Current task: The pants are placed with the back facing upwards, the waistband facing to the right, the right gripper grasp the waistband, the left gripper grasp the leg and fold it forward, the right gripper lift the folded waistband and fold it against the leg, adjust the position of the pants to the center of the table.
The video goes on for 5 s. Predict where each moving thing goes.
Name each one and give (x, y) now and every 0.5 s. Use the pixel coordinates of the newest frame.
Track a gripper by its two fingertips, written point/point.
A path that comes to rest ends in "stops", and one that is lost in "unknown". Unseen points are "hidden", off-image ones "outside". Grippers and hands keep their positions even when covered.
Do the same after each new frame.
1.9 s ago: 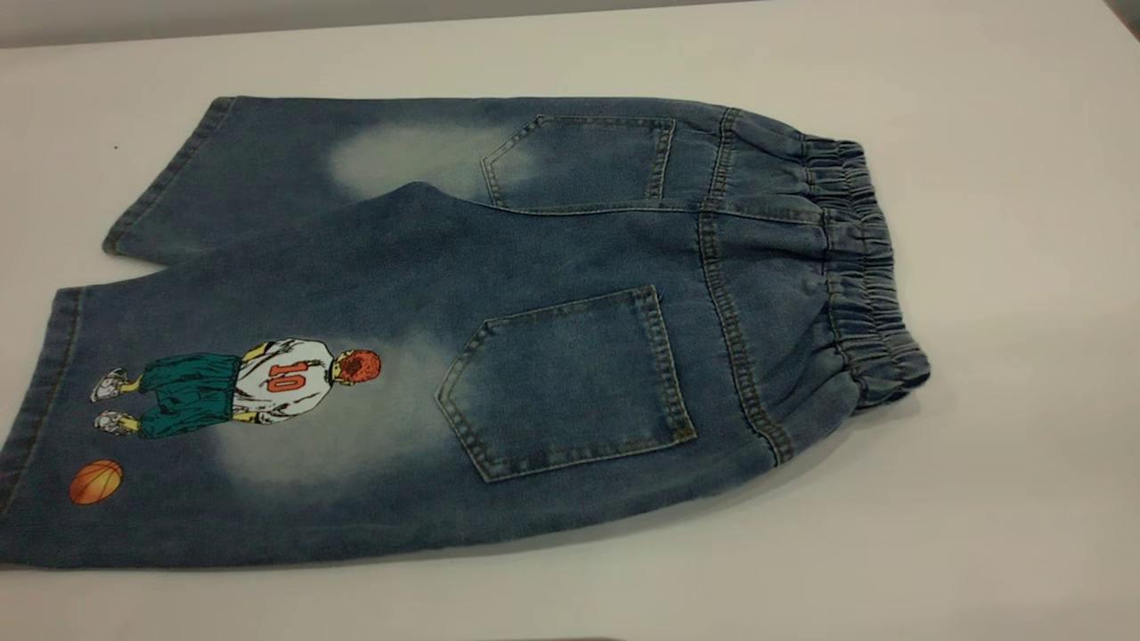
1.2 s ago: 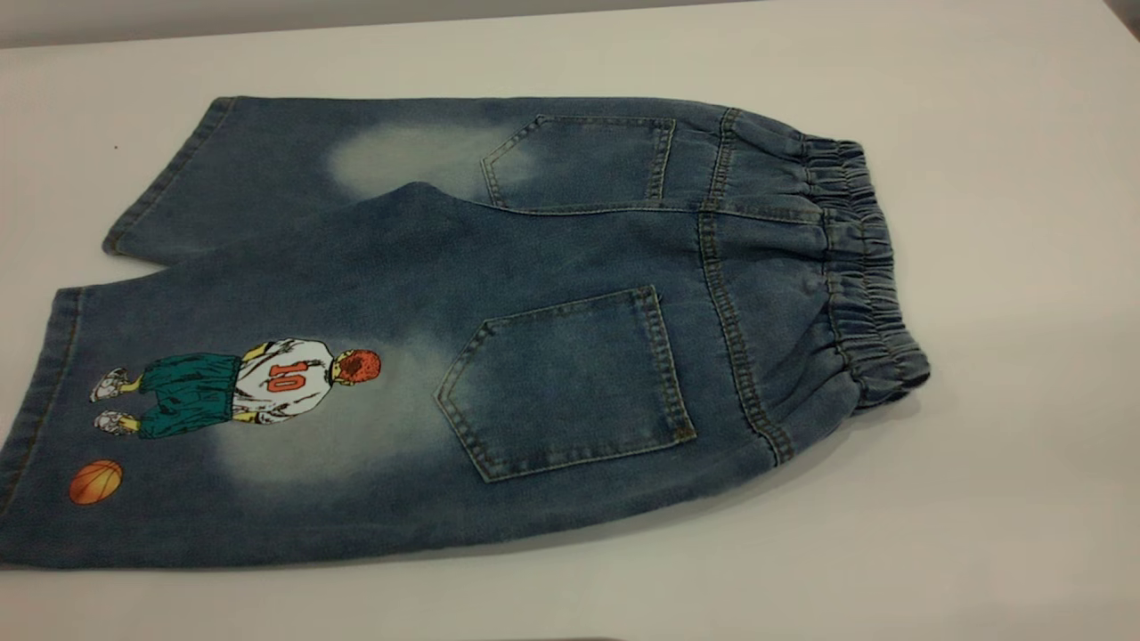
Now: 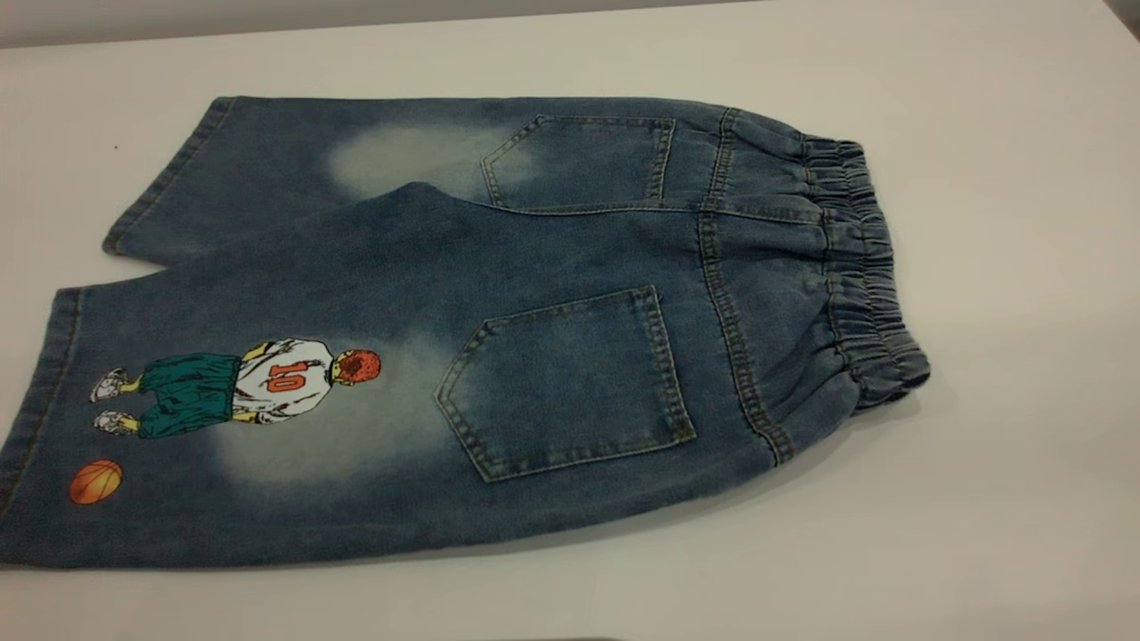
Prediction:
robot's left gripper: outside outside outside (26, 235)/(103, 238) (37, 148)/(113, 148) (38, 147)/(115, 147) (48, 147)/(124, 143) (48, 147)/(124, 142) (17, 173)/(93, 179) outside outside
robot's right gripper: outside outside (1057, 213)/outside (878, 318)/(950, 376) (831, 339)/(895, 396) (822, 333)/(885, 394) (827, 353)/(891, 416) (813, 331)/(869, 391) (839, 354)/(845, 360) (806, 314)/(809, 318) (830, 283)/(833, 287)

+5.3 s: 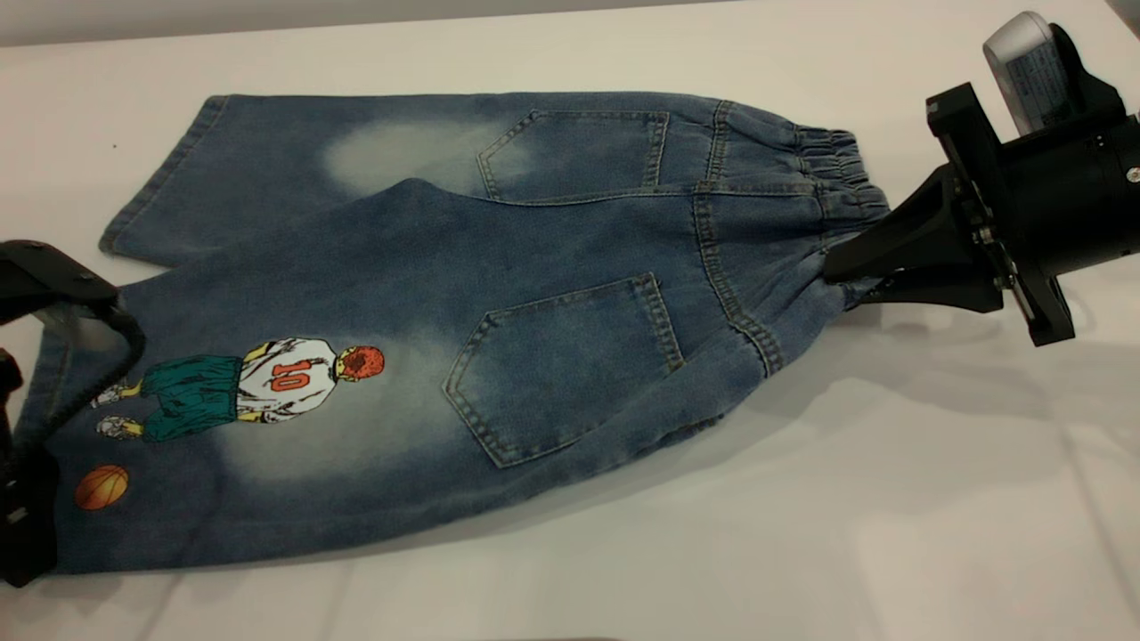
blue denim pants: (435, 320) (435, 320) (436, 320) (438, 316) (476, 249) (514, 197) (535, 181) (532, 183) (517, 179) stops
robot's left gripper: outside/(17, 563) outside/(22, 558) outside/(6, 543) outside outside (52, 52)/(62, 54) (140, 110)/(148, 112) (165, 118)/(184, 117) (150, 107)/(206, 95) (147, 112)/(203, 100) (144, 118)/(201, 108)
robot's right gripper: (835, 269)/(838, 274) (834, 264)/(837, 269) (821, 242)/(824, 248) (835, 295)/(838, 301) (838, 188)/(840, 196) (854, 118)/(856, 125) (876, 154)/(878, 160) (871, 93)/(876, 111) (852, 52)/(875, 136) (804, 138)/(846, 219) (786, 172)/(823, 248)

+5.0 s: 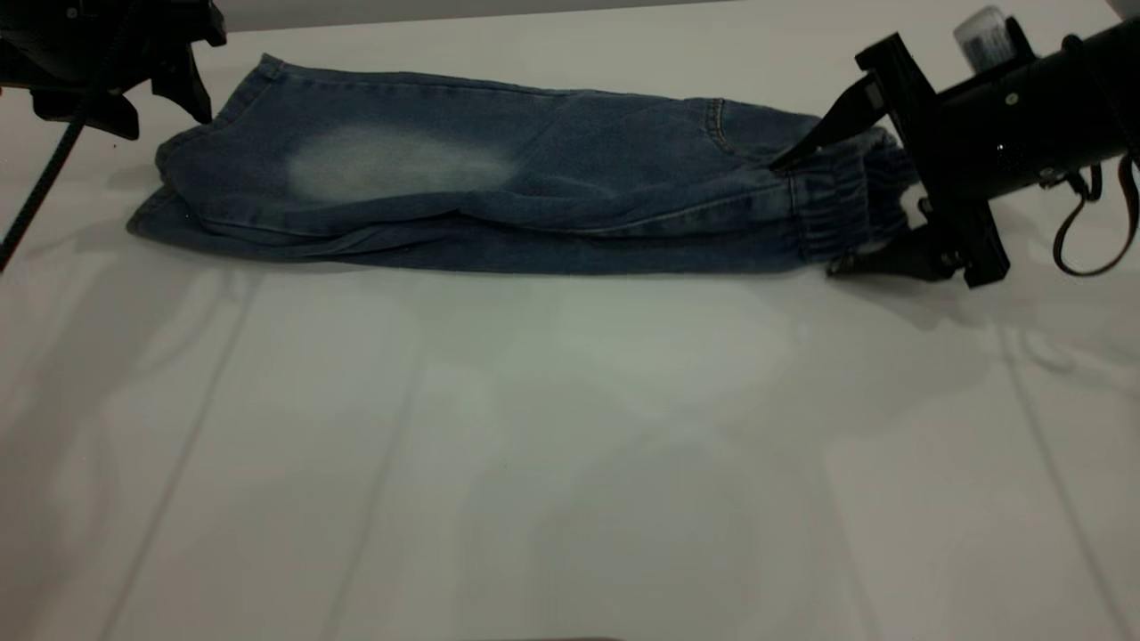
blue denim pants: (513, 176) (511, 175) (510, 173) (507, 166) (510, 176) (514, 186) (504, 196) (476, 205) (459, 224) (434, 233) (433, 233)
robot's left gripper: (144, 117)/(201, 106) (158, 133)/(215, 129) (347, 139)/(399, 145) (530, 242)/(579, 256) (610, 255)/(662, 270) (555, 58)/(613, 73) outside outside outside outside outside
robot's right gripper: (785, 175)/(822, 252) (822, 194)/(849, 240) (832, 206)/(836, 212) (814, 50)/(818, 56) outside outside outside outside (343, 96)/(372, 101) (296, 108)/(378, 134) (511, 98)/(580, 115)

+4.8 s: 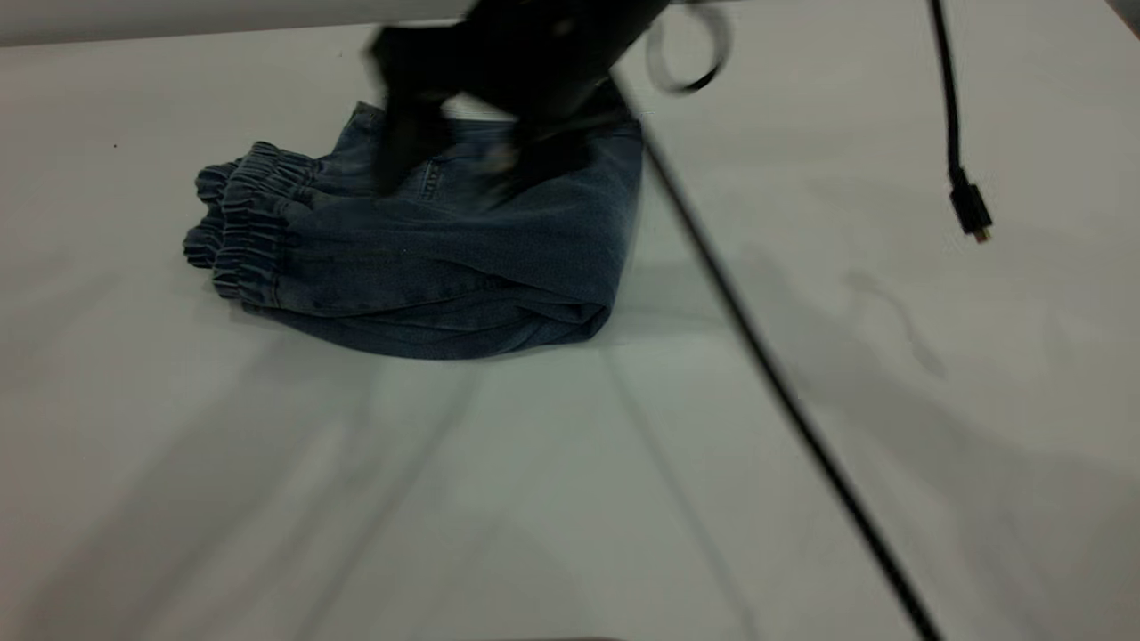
blue denim pants: (433, 233) (433, 233) (433, 233) (433, 233) (433, 233) (450, 240) (479, 247) stops
robot's left gripper: outside outside (289, 110)/(339, 146) (279, 168)/(325, 196) (326, 232)/(364, 258) (381, 266)/(420, 290) (430, 281)/(471, 304) (362, 18)/(409, 41) outside outside outside
robot's right gripper: (376, 177)/(451, 192) (631, 13)/(695, 41) (636, 12)/(699, 42) (635, 18)/(698, 49) (634, 26)/(697, 58) (634, 26)/(697, 58) (635, 27)/(697, 58) outside outside outside outside

